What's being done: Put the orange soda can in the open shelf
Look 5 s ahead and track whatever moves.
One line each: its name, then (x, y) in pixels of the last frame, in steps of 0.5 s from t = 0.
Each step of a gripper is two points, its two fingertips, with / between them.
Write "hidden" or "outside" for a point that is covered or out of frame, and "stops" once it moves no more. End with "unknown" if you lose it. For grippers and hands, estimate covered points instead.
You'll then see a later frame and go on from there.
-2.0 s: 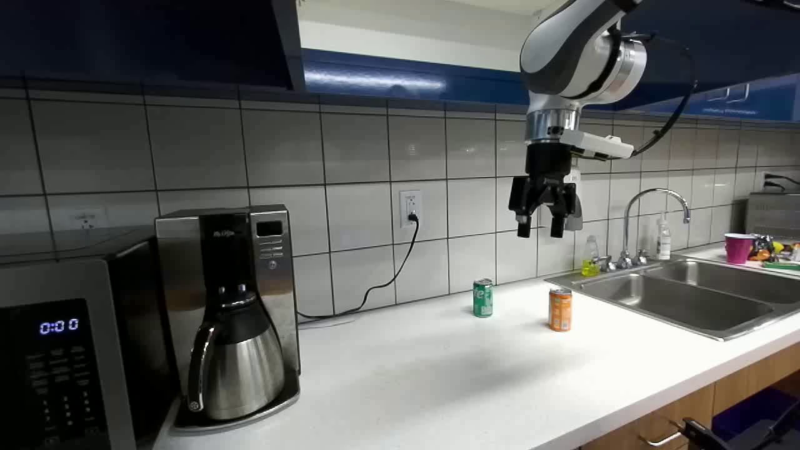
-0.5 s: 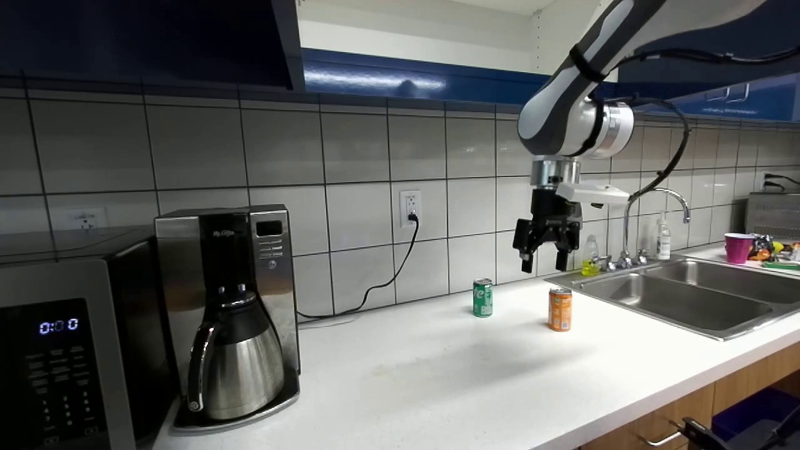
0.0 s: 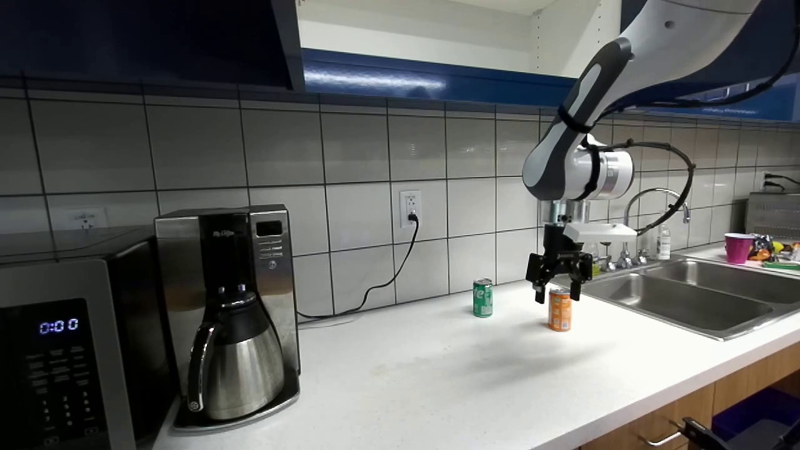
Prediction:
gripper: (573, 299)/(542, 303) (585, 310)/(553, 314) (600, 314)/(567, 318) (605, 309)/(573, 313) (593, 308)/(563, 313) (583, 306)/(554, 312) (581, 306)/(552, 312) (579, 306)/(551, 312) (577, 305)/(548, 311) (572, 304)/(545, 311) (566, 306)/(547, 311)

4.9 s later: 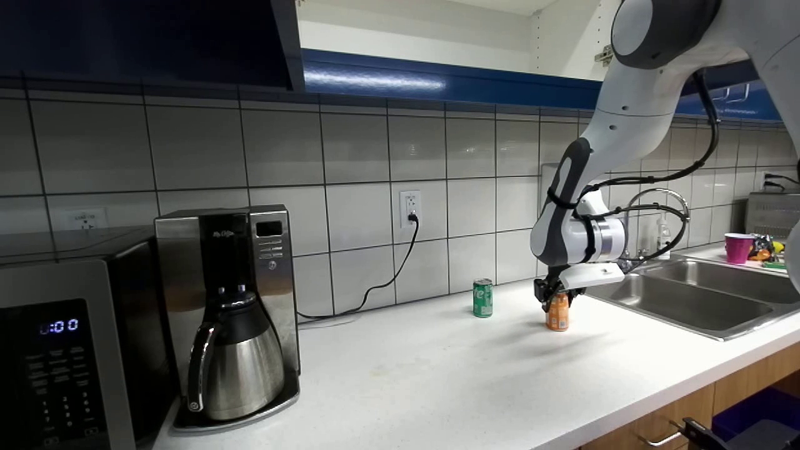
orange soda can: (558, 310) (552, 306) (546, 299) (537, 276) (526, 250) (512, 217) (508, 184) (510, 145) (509, 105) (501, 80) (494, 56)
gripper: (566, 306)/(547, 311) (563, 306)/(544, 310) (555, 298)/(536, 303) (547, 279)/(528, 286) (535, 249)/(515, 256) (519, 217)/(498, 223) (517, 185)/(495, 190) (521, 149)/(498, 153) (519, 107)/(495, 110) (516, 68)/(490, 69) (504, 49)/(479, 50)

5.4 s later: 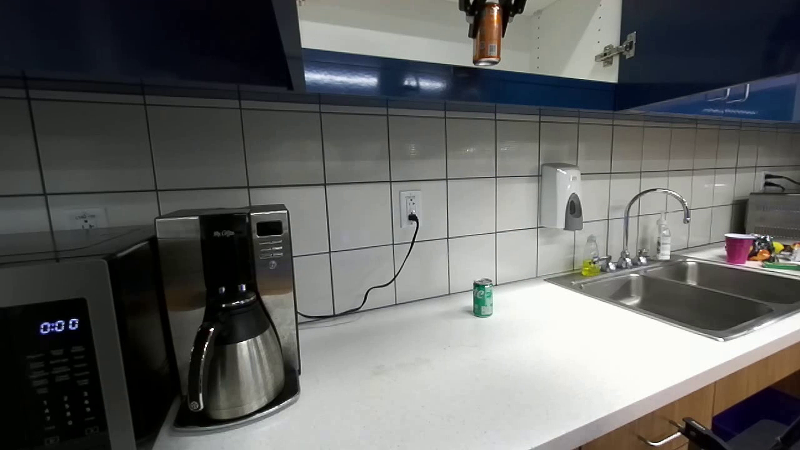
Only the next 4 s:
gripper: (499, 37)/(474, 38) (495, 31)/(470, 31) (490, 41)/(466, 41) (490, 46)/(467, 46) (489, 51)/(465, 52) (494, 50)/(460, 51) (496, 40)/(461, 39) (511, 30)/(473, 28) (523, 43)/(484, 41)

